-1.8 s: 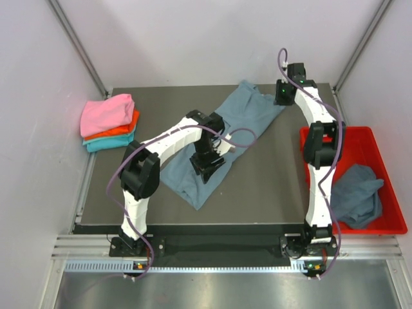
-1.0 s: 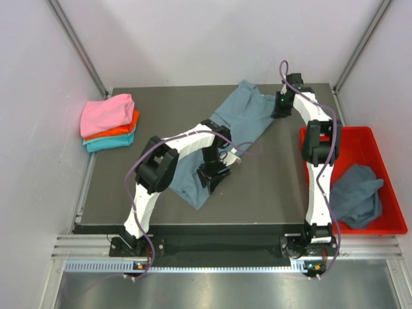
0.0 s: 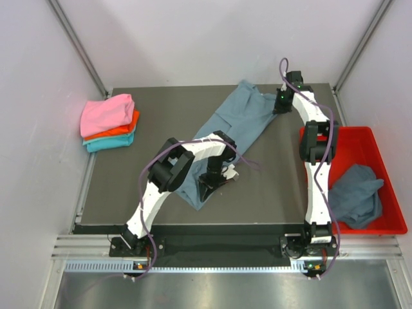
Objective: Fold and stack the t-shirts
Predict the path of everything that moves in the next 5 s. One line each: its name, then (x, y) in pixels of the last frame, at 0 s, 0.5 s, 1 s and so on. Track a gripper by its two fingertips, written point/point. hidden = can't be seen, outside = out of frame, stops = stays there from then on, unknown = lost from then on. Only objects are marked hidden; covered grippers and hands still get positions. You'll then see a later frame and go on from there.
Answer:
blue-grey t-shirt: (221, 144) (228, 145) (232, 148) (235, 149) (235, 149) (235, 149) (235, 149) (235, 149) (233, 149) (229, 148) (226, 147)
robot's left gripper: (203, 202)/(203, 202) (220, 208)/(220, 208) (242, 210)/(242, 210) (241, 200)/(244, 211) (222, 115)/(233, 129) (206, 101)/(217, 103) (215, 106)/(224, 105) (218, 110)/(225, 109) (222, 112)/(222, 112) (215, 111)/(215, 111) (205, 112)/(208, 111)
robot's right gripper: (275, 113)/(275, 113) (274, 108)/(274, 108) (273, 102)/(273, 102) (267, 98)/(276, 100) (295, 88)/(308, 92) (281, 129)/(292, 133) (282, 145)/(294, 149) (284, 146)/(297, 149) (285, 145)/(299, 148) (284, 144)/(297, 147) (276, 145)/(288, 148)

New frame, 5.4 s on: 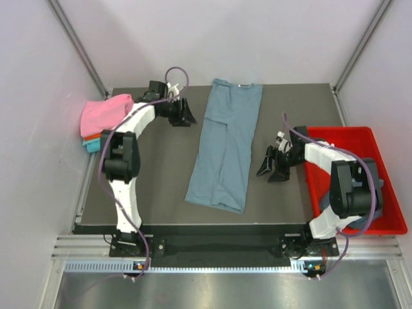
blue-grey t-shirt: (226, 147) (226, 147) (226, 147) (226, 147) (227, 146) (229, 147) (231, 149) (232, 150) (232, 148) (232, 137) (230, 126)
robot's left gripper: (191, 126)/(197, 123) (185, 170)/(192, 165) (184, 181)/(192, 175) (188, 190)/(194, 187) (197, 193)/(197, 193) (210, 205)/(210, 205) (204, 204)/(214, 202) (205, 209)/(214, 207) (211, 209)/(211, 209) (213, 174)/(213, 174) (206, 141)/(206, 141)
robot's right gripper: (257, 175)/(267, 181) (245, 190)/(256, 195) (239, 192)/(249, 196) (238, 197)/(244, 199) (244, 197)/(244, 197) (261, 199)/(261, 199) (259, 202)/(267, 205) (257, 208)/(260, 210) (258, 206)/(258, 206) (258, 178)/(258, 178) (257, 144)/(257, 144)

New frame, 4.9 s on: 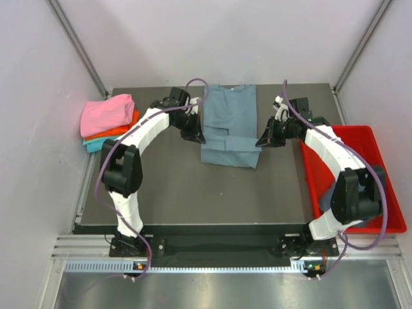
blue-grey t-shirt: (230, 126) (230, 125) (230, 120) (230, 120) (230, 120) (230, 120) (231, 121) (233, 126) (236, 135) stops
robot's left gripper: (205, 143)/(205, 143) (211, 131)/(211, 131) (208, 123)/(209, 123) (192, 123)/(205, 119) (195, 154)/(206, 145) (203, 153)/(213, 143) (208, 152)/(208, 151) (208, 151)/(208, 151) (208, 164)/(213, 160) (202, 174)/(214, 164) (207, 173)/(218, 164)
robot's right gripper: (258, 145)/(258, 145) (258, 129)/(258, 129) (252, 122)/(252, 122) (255, 120)/(263, 123) (252, 152)/(260, 157) (248, 149)/(255, 154) (250, 151)/(251, 152) (254, 152)/(254, 152) (254, 165)/(263, 170) (256, 179)/(266, 185) (253, 170)/(262, 177)

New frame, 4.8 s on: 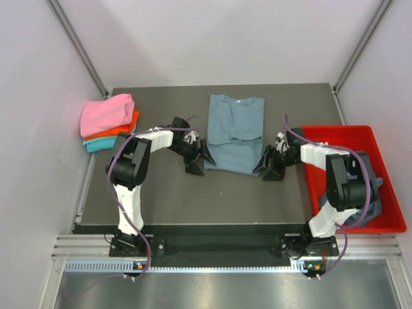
blue-grey t-shirt: (235, 135) (235, 135) (235, 135) (235, 135) (236, 132) (236, 130) stops
robot's left gripper: (205, 175)/(216, 165) (210, 172)/(219, 164) (212, 172)/(217, 167) (214, 170)/(215, 169) (217, 158)/(218, 158) (221, 158)/(221, 158) (219, 148)/(220, 148) (217, 155)/(217, 155) (217, 139)/(218, 138) stops
robot's right gripper: (254, 172)/(263, 179) (250, 172)/(258, 177) (249, 172)/(255, 176) (255, 173)/(255, 173) (259, 153)/(259, 153) (263, 154)/(263, 154) (262, 140)/(262, 140) (261, 151)/(261, 151) (260, 138)/(260, 138) (259, 129)/(259, 129) (259, 130)/(259, 130)

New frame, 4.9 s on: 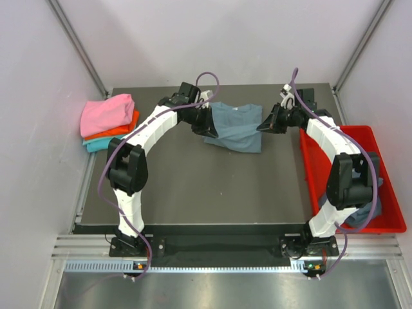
robot's left gripper: (216, 136)/(217, 136) (217, 134)/(218, 134) (219, 123)/(220, 123) (220, 114)/(221, 114) (216, 112)/(220, 112) (207, 103)/(221, 102) (192, 116)/(205, 111) (204, 118)/(213, 112) (210, 115)/(217, 110) (214, 115)/(217, 114) (217, 117)/(217, 117)
robot's right gripper: (259, 129)/(259, 129) (259, 128)/(259, 128) (257, 113)/(257, 113) (255, 106)/(255, 106) (254, 106)/(254, 106) (251, 97)/(260, 100) (236, 108)/(245, 110) (236, 117)/(244, 119) (235, 118)/(243, 120) (233, 118)/(242, 120) (232, 118)/(240, 120)

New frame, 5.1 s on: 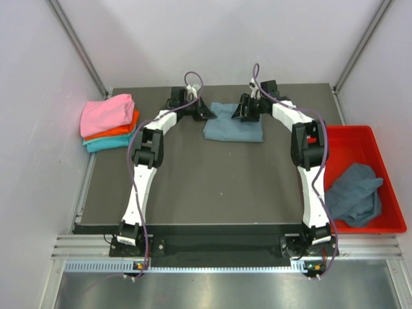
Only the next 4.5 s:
blue-grey t-shirt: (234, 122) (216, 127) (198, 133) (194, 135) (194, 135) (194, 135) (192, 134) (179, 130) (159, 121) (139, 106)
robot's left gripper: (216, 118)/(217, 118) (196, 117)/(197, 117) (174, 128)/(176, 127) (161, 131)/(165, 129) (164, 143)/(171, 138) (173, 142)/(176, 137) (177, 140)/(177, 139) (160, 125)/(160, 125) (146, 117)/(147, 117) (129, 97)/(130, 97)
robot's right gripper: (232, 118)/(240, 120) (238, 104)/(248, 105) (242, 117)/(252, 117) (221, 121)/(230, 121) (201, 131)/(210, 131) (202, 137)/(210, 137) (203, 138)/(212, 138) (214, 127)/(223, 125) (216, 131)/(225, 129) (216, 131)/(226, 129)

